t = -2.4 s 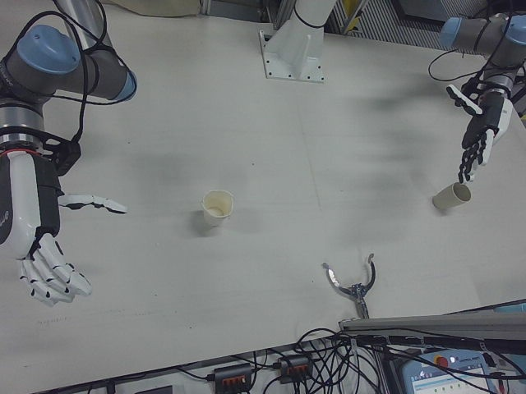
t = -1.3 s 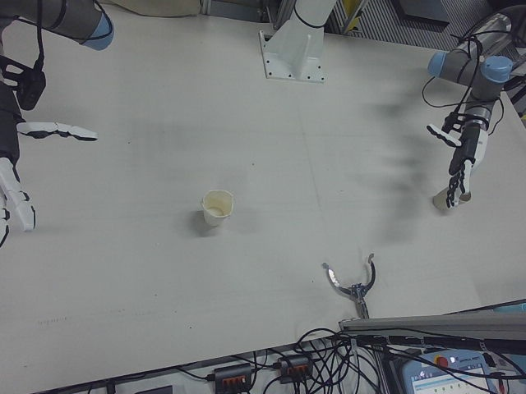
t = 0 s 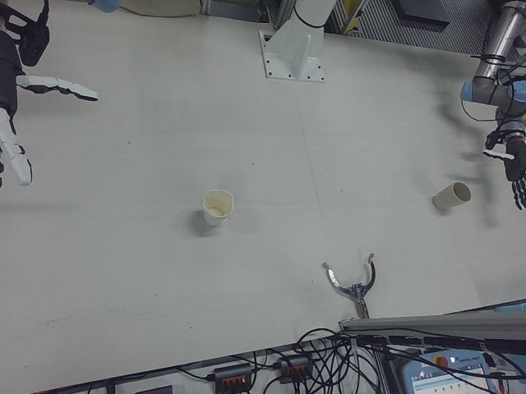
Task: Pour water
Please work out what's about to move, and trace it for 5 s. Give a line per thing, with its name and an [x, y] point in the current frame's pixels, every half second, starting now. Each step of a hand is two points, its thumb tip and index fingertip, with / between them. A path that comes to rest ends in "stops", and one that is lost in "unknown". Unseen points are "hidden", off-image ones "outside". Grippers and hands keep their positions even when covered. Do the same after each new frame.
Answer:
beige paper cup: [452, 195] [452, 195] [452, 195] [452, 195] [456, 194] [463, 192] [470, 189] [477, 187] [483, 185] [486, 184] [487, 183]
left robot hand: [99, 98]/[26, 184] [91, 98]/[16, 185] [87, 95]/[10, 183] [83, 93]/[3, 181] [77, 95]/[0, 185] [69, 104]/[0, 193] [62, 113]/[0, 201] [57, 118]/[0, 206] [54, 120]/[0, 208] stops
right robot hand: [483, 152]/[520, 209] [456, 162]/[488, 220] [449, 165]/[478, 222] [441, 169]/[469, 224] [441, 173]/[465, 220] [447, 179]/[467, 210] [454, 184]/[469, 200] [459, 186]/[473, 195] [465, 185]/[478, 194] [468, 183]/[480, 194] [469, 182]/[480, 194]

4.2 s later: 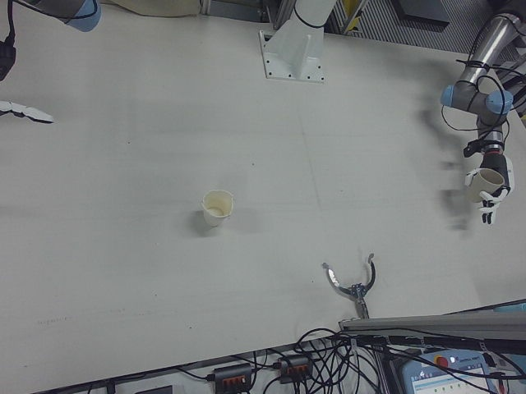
cream paper cup: [217, 208] [217, 208] [217, 208] [217, 208] [217, 208] [217, 208] [217, 208] [217, 208] [217, 208] [221, 202] [227, 193]
beige paper cup: [485, 185] [486, 184] [487, 183] [489, 182] [492, 183] [496, 184] [499, 185] [501, 185] [500, 186] [497, 187] [493, 187]
left robot hand: [53, 121]/[0, 209] [53, 122]/[0, 210] [53, 123]/[0, 211] [63, 128]/[12, 214] [113, 146]/[73, 223] [163, 164]/[133, 231] [206, 180]/[186, 239] [215, 184]/[199, 237] [224, 189]/[215, 240] [229, 188]/[225, 232] [231, 183]/[232, 216]
right robot hand: [467, 184]/[480, 194] [468, 183]/[480, 194] [470, 182]/[481, 194] [472, 181]/[482, 194] [476, 182]/[486, 194] [481, 182]/[490, 194] [485, 183]/[494, 195] [486, 184]/[496, 196] [486, 184]/[495, 197] [483, 184]/[492, 197] [478, 185]/[487, 198]

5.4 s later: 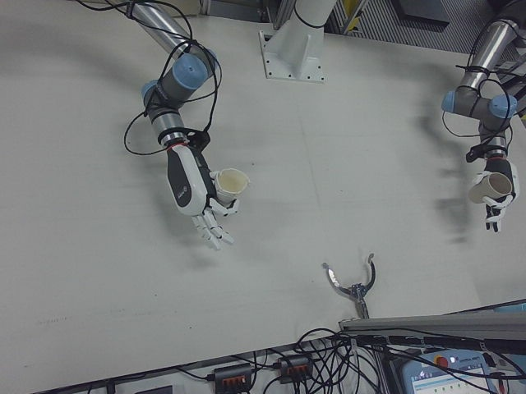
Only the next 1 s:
cream paper cup: [231, 186] [226, 180] [222, 173]
beige paper cup: [490, 188] [421, 169] [352, 150]
left robot hand: [233, 179]/[237, 204] [229, 173]/[234, 199] [225, 166]/[231, 193]
right robot hand: [474, 185]/[484, 199] [405, 164]/[409, 179] [336, 142]/[334, 159]

